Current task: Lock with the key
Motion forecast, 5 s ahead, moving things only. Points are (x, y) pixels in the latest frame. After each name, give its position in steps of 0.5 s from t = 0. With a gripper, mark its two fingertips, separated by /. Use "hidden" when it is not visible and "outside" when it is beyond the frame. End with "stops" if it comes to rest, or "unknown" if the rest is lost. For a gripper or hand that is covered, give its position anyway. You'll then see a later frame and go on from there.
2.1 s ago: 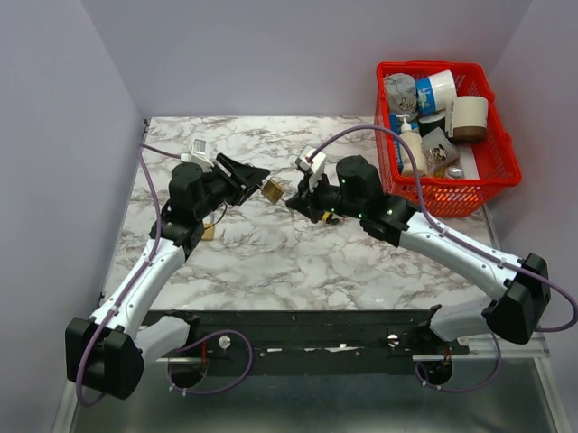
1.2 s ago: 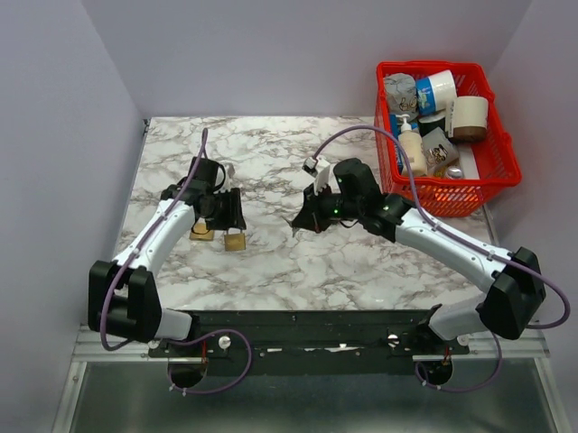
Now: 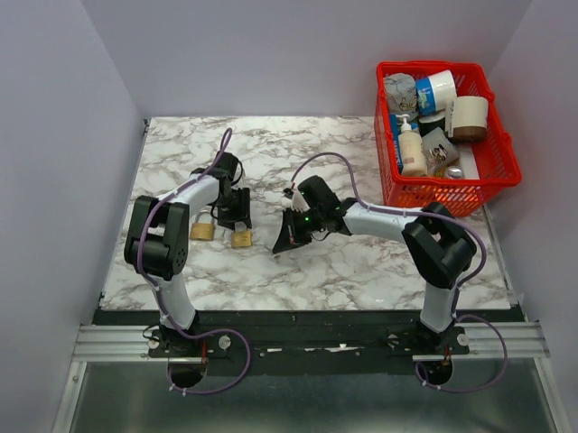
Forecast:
silver keys on ring: (275, 254) (266, 245) (262, 247) (263, 235) (266, 235) stops
yellow padlock: hidden hidden hidden hidden (327, 212) (327, 212) (327, 212) (327, 212) (327, 212) (327, 212) (316, 223)
robot's left gripper: (237, 228)/(251, 226) (231, 225)/(255, 222) (225, 207)/(250, 202) (210, 191)/(235, 183) (210, 192)/(235, 183) (207, 179)/(232, 171) (198, 161)/(226, 159) (201, 168)/(228, 166) (205, 168)/(231, 166) (209, 172)/(234, 172) (223, 186)/(244, 202)
robot's right gripper: (274, 251)/(274, 251) (268, 245)/(268, 245) (264, 241)/(264, 241) (268, 228)/(268, 228) (270, 228)/(270, 228) (264, 214)/(280, 215) (305, 213)/(325, 198) (320, 217)/(337, 201) (320, 222)/(335, 208) (323, 219)/(331, 212) (323, 222)/(329, 213)

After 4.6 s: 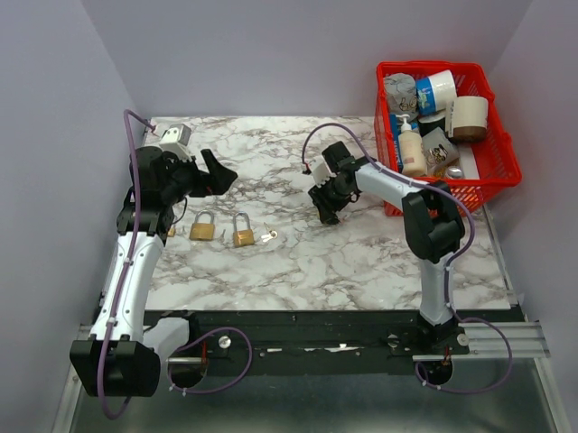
yellow padlock: (327, 212) (313, 226) (302, 238) (301, 243) (299, 248) (299, 246) (305, 234) stops
dark metal keys: (335, 221) hidden hidden hidden hidden (318, 245) hidden hidden hidden hidden hidden
robot's left gripper: (210, 173)/(235, 173) (227, 195)/(245, 219) (267, 231)/(267, 259) (287, 241)/(286, 255) (288, 248)/(288, 248) (286, 245)/(286, 245) (293, 232)/(293, 232) (296, 231)/(296, 231) (298, 231)/(298, 231) (281, 213)/(285, 231) (284, 221)/(286, 232)
robot's right gripper: (323, 220)/(331, 212) (323, 225)/(326, 215) (309, 250)/(306, 241) (306, 259)/(302, 251) (306, 260)/(302, 252) (316, 253)/(312, 227) (314, 248)/(310, 221) (313, 248)/(309, 226) (312, 243)/(310, 232) stops

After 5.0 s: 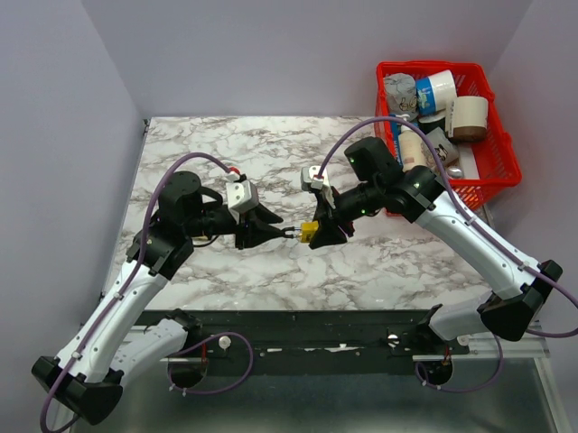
yellow padlock: (304, 232) (305, 231) (306, 229) (308, 231) (306, 227) (300, 219) hidden hidden hidden (279, 191) (279, 192)
robot's left gripper: (284, 221)/(286, 232) (288, 229)/(288, 235) (293, 233)/(293, 233) (298, 235)/(298, 235) (307, 243)/(307, 243) (295, 228)/(296, 230) (266, 183)/(281, 191) (280, 182)/(290, 175) (286, 185)/(292, 180) (282, 186)/(288, 181) (280, 186)/(286, 181)
robot's right gripper: (310, 244)/(309, 234) (308, 242)/(307, 232) (310, 242)/(309, 232) (312, 243)/(312, 232) (314, 254)/(314, 244) (305, 245)/(306, 235) (299, 206)/(304, 198) (287, 195)/(294, 187) (280, 196)/(287, 188) (282, 203)/(291, 191) (283, 206)/(292, 192)

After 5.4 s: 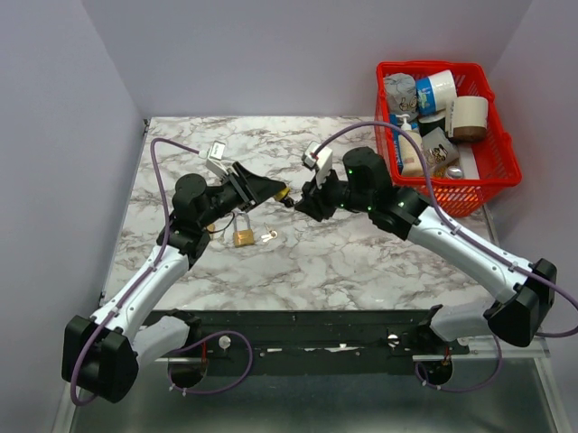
dark metal keys: (294, 203) (294, 207) hidden (292, 209) (292, 210) (289, 202) (286, 194) (286, 195) (287, 195) (288, 198) (293, 208)
robot's left gripper: (279, 187)/(285, 183) (280, 190)/(286, 187) (282, 192)/(287, 189) (281, 191)/(286, 187) (278, 192)/(283, 188) (259, 177)/(265, 171) (271, 179)/(275, 175) (276, 182)/(280, 178) stops
robot's right gripper: (296, 206)/(302, 196) (294, 211)/(299, 200) (289, 206)/(292, 199) (291, 203)/(291, 203) (293, 204)/(293, 204) (303, 227)/(304, 224) (287, 206)/(295, 190) (284, 203)/(291, 190) (285, 198)/(288, 192) (285, 197)/(287, 193) (286, 197)/(286, 197)

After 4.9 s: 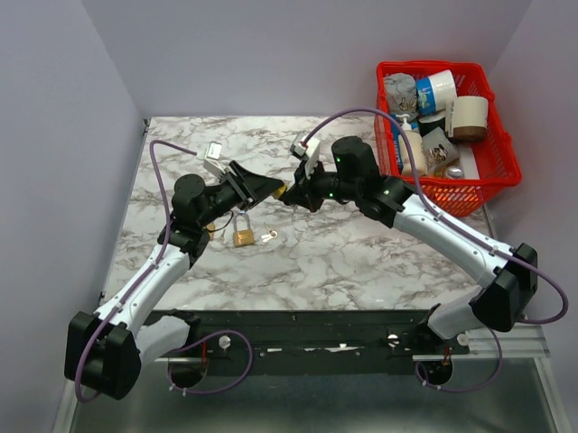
yellow padlock: (277, 189) (265, 169) (262, 192) (260, 204) (260, 206) (260, 207) (262, 209) (272, 219) (272, 232) (274, 244) (275, 244)
dark metal keys: (292, 205) (299, 222) (306, 240) (313, 242) (314, 237) (315, 232) (314, 234) (312, 231) (312, 231) (312, 231) hidden
robot's left gripper: (276, 184)/(281, 179) (262, 164)/(267, 158) (258, 186)/(265, 182) (257, 197)/(265, 194) (257, 200)/(265, 197) (257, 201)/(265, 198) (258, 202)/(266, 199) (275, 213)/(278, 212) (278, 226)/(274, 230) (281, 238)/(276, 244) (283, 237)/(278, 242)
robot's right gripper: (285, 196)/(285, 196) (295, 214)/(295, 214) (302, 235)/(302, 235) (310, 237)/(310, 237) (311, 229)/(311, 229) (311, 223)/(312, 223) (306, 224)/(317, 222) (314, 211)/(326, 189) (310, 257)/(308, 215) (288, 258)/(286, 217) (280, 265)/(276, 225)

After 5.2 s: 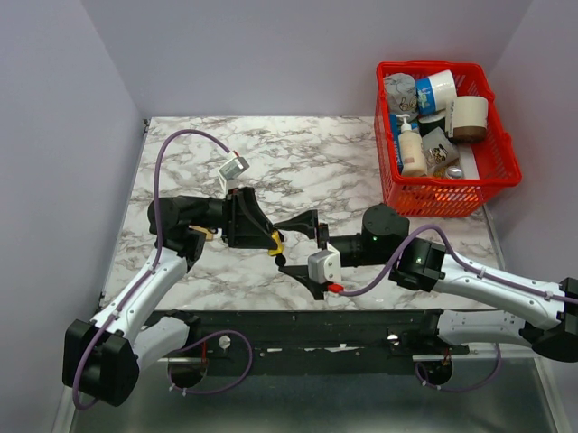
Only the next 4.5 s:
yellow padlock: (275, 244) (275, 244) (275, 244) (277, 244) (280, 238) (286, 227) (288, 232) stops
robot's left gripper: (283, 237)/(278, 243) (284, 238)/(279, 244) (284, 238)/(279, 244) (284, 238)/(279, 245) (286, 240)/(284, 247) (284, 218)/(290, 220) (285, 231)/(298, 229) stops
robot's right gripper: (279, 267)/(274, 227) (277, 259)/(274, 230) (276, 253)/(275, 231) (276, 251)/(275, 230) (278, 257)/(277, 232) (307, 268)/(310, 229) (321, 246)/(333, 213) stops

